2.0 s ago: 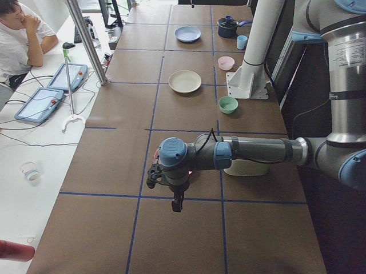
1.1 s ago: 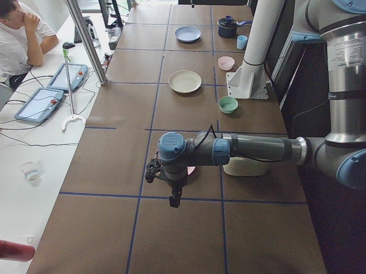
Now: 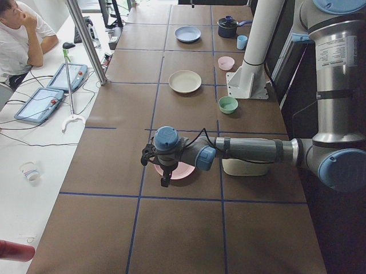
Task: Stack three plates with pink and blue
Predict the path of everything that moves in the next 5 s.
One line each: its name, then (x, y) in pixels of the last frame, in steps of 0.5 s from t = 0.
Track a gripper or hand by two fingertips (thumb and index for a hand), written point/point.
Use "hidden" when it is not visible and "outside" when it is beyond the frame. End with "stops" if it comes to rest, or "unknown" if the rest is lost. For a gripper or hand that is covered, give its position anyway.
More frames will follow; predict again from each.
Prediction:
pink plate: (176, 160) (176, 160) (176, 160) (176, 159) (177, 156) (176, 120) (178, 93) (184, 83) (186, 80) stops
seated person's hand: (20, 19)/(20, 12) (19, 19)/(19, 12) (18, 19)/(18, 12) (18, 19)/(17, 12) (18, 19)/(17, 12) (15, 20)/(17, 9) stops
robot's left gripper: (167, 184)/(173, 166) (173, 187)/(175, 170) (176, 186)/(178, 170) (177, 183)/(178, 174) (178, 171)/(178, 169) (172, 134)/(172, 133) (179, 104)/(179, 103) (185, 93)/(184, 92) (187, 90)/(187, 89) (187, 93)/(186, 86) (171, 108)/(172, 95)

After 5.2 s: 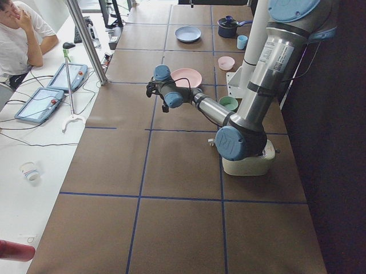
blue plate: (188, 34) (188, 34) (188, 34) (188, 34) (188, 34) (188, 34) (189, 35) (188, 36) (179, 36) (177, 44) (181, 58)
robot's left gripper: (162, 123)/(167, 110) (158, 160)/(167, 145) (181, 199)/(186, 178) (190, 203)/(194, 181) stops
robot's right gripper: (193, 11)/(192, 7) (190, 10)/(190, 6) (187, 11)/(187, 8) (185, 25)/(185, 21) (187, 30)/(188, 27) (189, 33)/(190, 30) (190, 33)/(190, 32) (190, 32)/(190, 32) (180, 32)/(181, 32) (175, 41)/(175, 41) (180, 54)/(181, 54)

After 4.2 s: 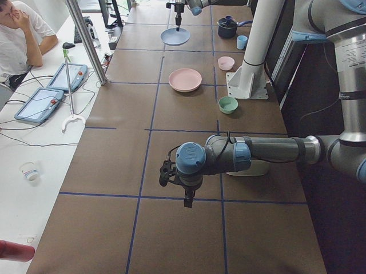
blue plate: (175, 37) (179, 51) (183, 65) (186, 77) stops
seated person's hand: (13, 19)/(15, 10) (13, 18)/(16, 9) (13, 18)/(16, 8) (13, 18)/(16, 8) (13, 17)/(17, 8) (15, 17)/(17, 8) (15, 19)/(13, 9) (18, 19)/(17, 11) (20, 19)/(19, 12) (21, 19)/(21, 12) (21, 19)/(23, 12)
robot's left gripper: (190, 201)/(194, 180) (189, 201)/(193, 179) (189, 201)/(193, 180) (190, 202)/(193, 180) (188, 201)/(192, 179) (182, 201)/(187, 180) (180, 201)/(185, 180) (180, 201)/(184, 180) (181, 202)/(185, 181) (183, 203)/(187, 182) (186, 205)/(189, 183)
robot's right gripper: (176, 36)/(176, 36) (176, 46)/(176, 46) (185, 62)/(185, 62) (188, 68)/(189, 67) (181, 62)/(183, 59) (167, 38)/(169, 34) (173, 15)/(172, 11) (189, 8)/(188, 3) (194, 7)/(193, 3) stops

